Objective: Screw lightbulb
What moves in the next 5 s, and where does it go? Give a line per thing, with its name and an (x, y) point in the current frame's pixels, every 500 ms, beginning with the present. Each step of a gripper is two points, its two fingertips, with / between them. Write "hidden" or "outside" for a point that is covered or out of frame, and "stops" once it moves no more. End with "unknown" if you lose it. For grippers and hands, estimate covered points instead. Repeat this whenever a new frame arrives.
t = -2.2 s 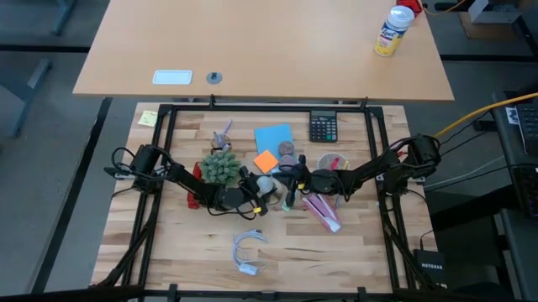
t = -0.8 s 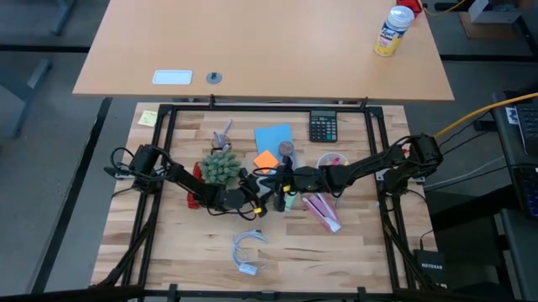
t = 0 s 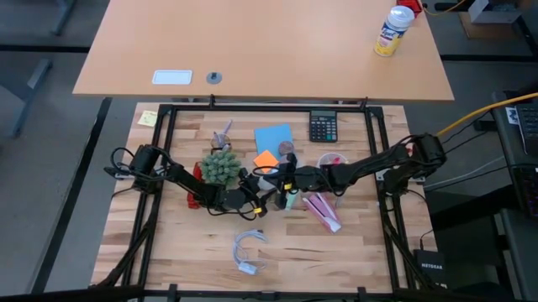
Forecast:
white light bulb: (266, 184) (268, 183) (271, 181) (273, 180) (276, 178) (278, 176) (279, 176) (284, 179) (293, 182) (298, 185) (298, 185)
round lamp socket base: (272, 194) (272, 195) (273, 196) (275, 197) (276, 197) (276, 198) (279, 198) (284, 197) (292, 196) (297, 197) (297, 197)
mint green highlighter: (291, 196) (292, 196) (292, 197) (293, 197) (294, 197) (296, 198) (299, 201) (303, 204) (307, 207) (310, 211) (310, 211)
pink pencil case: (322, 211) (322, 211) (322, 211) (322, 211) (322, 211) (322, 211) (324, 212) (328, 214) (332, 217) (336, 220) (337, 221)
robot's left gripper: (270, 178)/(276, 190) (270, 178)/(276, 189) (270, 176)/(276, 187) (270, 176)/(276, 187) (270, 176)/(275, 185) (271, 176)/(275, 183) (272, 176)/(276, 183) (272, 176)/(276, 183) (272, 176)/(276, 183) (272, 176)/(276, 183) (283, 192)/(285, 200)
robot's right gripper: (264, 177)/(264, 177) (266, 176)/(266, 175) (267, 176)/(267, 175) (272, 173)/(272, 172) (274, 172)/(274, 171) (276, 171)/(277, 170) (281, 174)/(281, 173) (286, 175)/(286, 175) (292, 178)/(293, 178) (299, 182)/(299, 182) (299, 183)/(299, 182)

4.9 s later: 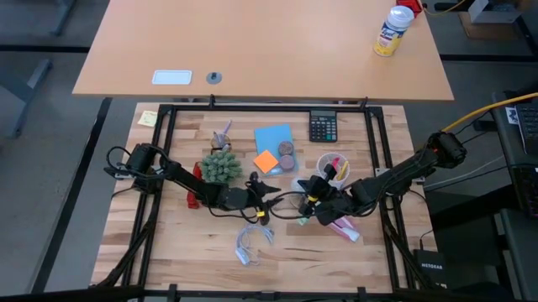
robot's left gripper: (281, 190)/(283, 198) (279, 195)/(281, 202) (269, 196)/(272, 203) (267, 199)/(268, 201) (265, 200)/(265, 200) (262, 201)/(262, 201) (261, 201)/(261, 201) (260, 202)/(260, 202) (260, 202)/(260, 202) (259, 203)/(260, 204) (259, 201)/(262, 207)

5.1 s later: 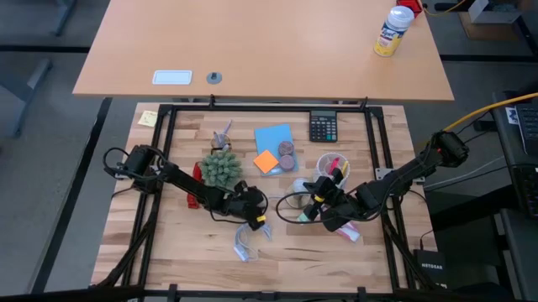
robot's left gripper: (261, 201)/(264, 208) (266, 196)/(269, 202) (286, 174)/(288, 180) (297, 185)/(298, 187) (299, 186)/(299, 186) (298, 186)/(298, 186) (297, 186)/(297, 186) (297, 185)/(297, 186) (298, 185)/(298, 185) (296, 196)/(296, 196) (295, 198)/(295, 198)
robot's right gripper: (304, 186)/(305, 185) (304, 185)/(305, 185) (304, 185)/(305, 185) (304, 185)/(305, 185) (304, 185)/(305, 184) (304, 185)/(304, 184) (304, 184)/(304, 184) (306, 182)/(307, 181) (312, 178)/(312, 177) stops

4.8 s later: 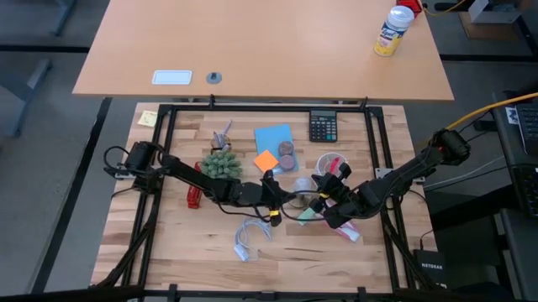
robot's right gripper: (312, 176)/(313, 175) (318, 173)/(319, 173) (325, 173)/(326, 172) (318, 178)/(319, 178) (312, 177)/(312, 176) (310, 181)/(310, 181) (309, 184)/(309, 183) (307, 191)/(308, 190) (308, 190)/(308, 190) (311, 173)/(312, 173) (307, 175)/(307, 175)

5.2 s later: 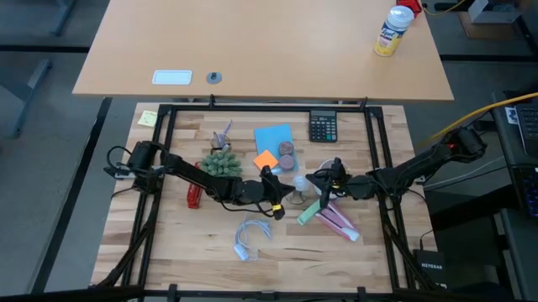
robot's left gripper: (295, 187)/(295, 187) (294, 183)/(294, 183) (291, 177)/(291, 177) (289, 174)/(289, 174) (289, 181)/(289, 181) (293, 201)/(293, 201) (294, 192)/(294, 192) (292, 185)/(292, 185) (290, 182)/(290, 182) (288, 177)/(288, 177) (285, 173)/(285, 173)
robot's right gripper: (306, 178)/(306, 177) (306, 180)/(306, 179) (305, 186)/(305, 185) (304, 183)/(304, 183) (303, 177)/(303, 176) (304, 171)/(304, 170) (303, 174)/(303, 174) (302, 178)/(303, 177) (302, 181)/(302, 180) (302, 192)/(302, 191) (302, 190)/(302, 189)

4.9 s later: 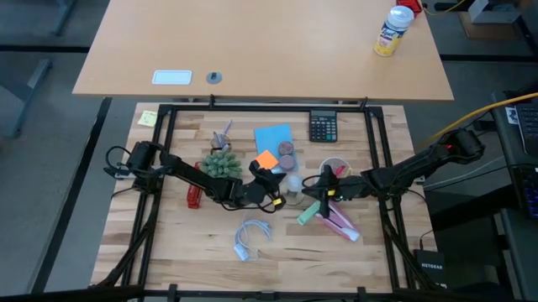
robot's left gripper: (286, 174)/(286, 174) (287, 187)/(287, 187) (289, 191)/(289, 191) (285, 184)/(285, 184) (280, 177)/(280, 177) (286, 197)/(286, 197) (288, 188)/(288, 188) (284, 182)/(284, 182) (281, 178)/(281, 178) (289, 196)/(289, 196) (289, 188)/(289, 188)
robot's right gripper: (302, 191)/(302, 190) (306, 174)/(306, 173) (301, 178)/(301, 178) (300, 182)/(300, 181) (299, 189)/(299, 188) (304, 171)/(304, 171) (300, 178)/(300, 177) (299, 182)/(299, 182) (296, 185)/(297, 185) (300, 171)/(300, 170) (297, 177)/(297, 176)

